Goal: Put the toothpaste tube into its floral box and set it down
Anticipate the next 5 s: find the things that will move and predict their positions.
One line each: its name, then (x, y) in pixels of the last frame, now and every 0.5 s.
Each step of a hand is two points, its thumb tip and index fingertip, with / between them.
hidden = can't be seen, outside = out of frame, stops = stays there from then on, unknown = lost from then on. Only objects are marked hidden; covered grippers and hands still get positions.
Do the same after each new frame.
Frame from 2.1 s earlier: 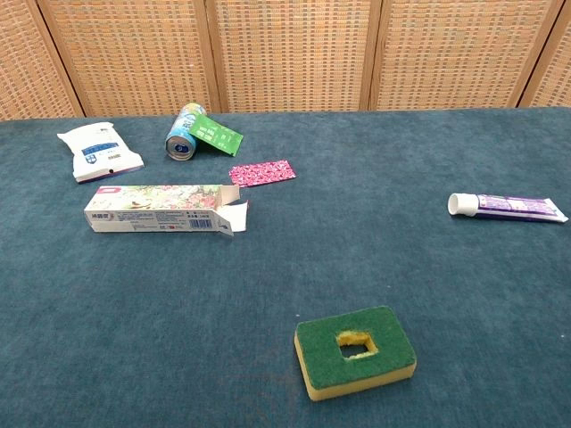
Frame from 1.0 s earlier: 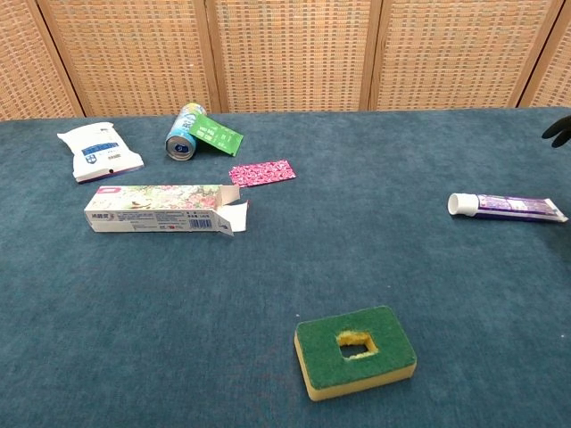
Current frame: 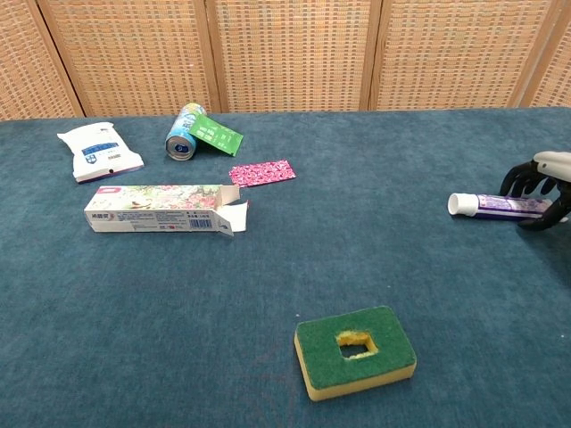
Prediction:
purple toothpaste tube: (507, 208) (508, 212) (505, 198) (537, 175) (559, 182) (562, 184) (557, 175) (543, 159) (529, 141) (518, 147) (516, 150)
floral toothpaste box: (163, 209) (163, 209) (163, 209) (163, 209) (163, 209) (163, 208) (187, 187) (246, 145) (324, 159) (356, 167) (367, 171)
left hand: outside outside outside (11, 202)/(58, 106) (140, 232)/(182, 160) (168, 228)/(196, 185) (193, 208)/(220, 163) (246, 167)/(281, 117) (321, 182)/(359, 129) (355, 191)/(391, 137) (367, 195)/(402, 143)
right hand: (519, 225)/(501, 196) (513, 222)/(503, 201) (509, 209)/(498, 185) (551, 186)/(534, 161) (569, 195)/(559, 169) (569, 197)/(563, 171) (569, 187)/(559, 161) (568, 169)/(546, 142) (549, 153)/(527, 125) (535, 159)/(514, 131) (533, 161)/(514, 134)

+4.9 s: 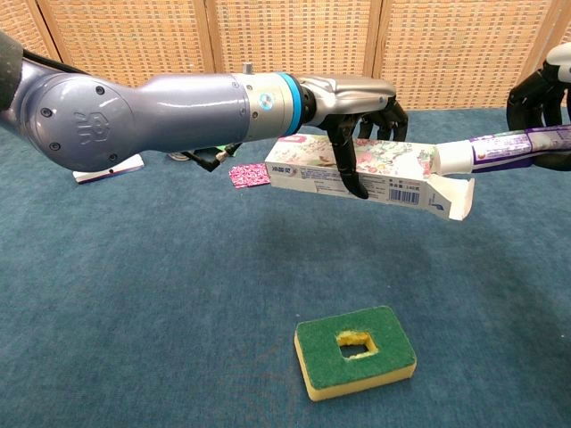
purple toothpaste tube: (516, 149) (522, 155) (520, 148) (518, 140) (517, 116) (501, 85) hidden hidden hidden hidden hidden
floral toothpaste box: (365, 172) (380, 166) (400, 163) (420, 159) (435, 147) (438, 135) (436, 127) (385, 100) (274, 107) (175, 167) (179, 218)
left hand: (365, 196)/(401, 144) (382, 190)/(413, 137) (405, 188)/(428, 131) (432, 179)/(438, 125) (450, 164)/(443, 113) (456, 147)/(439, 101) (453, 136)/(432, 92) (396, 111)/(385, 61) (283, 123)/(289, 72) (185, 184)/(207, 140) (185, 235)/(213, 195)
right hand: (534, 160)/(514, 133) (530, 166)/(511, 140) (524, 163)/(504, 136) (535, 157)/(511, 128) (547, 134)/(514, 105) (565, 76)/(483, 36) outside outside outside outside outside

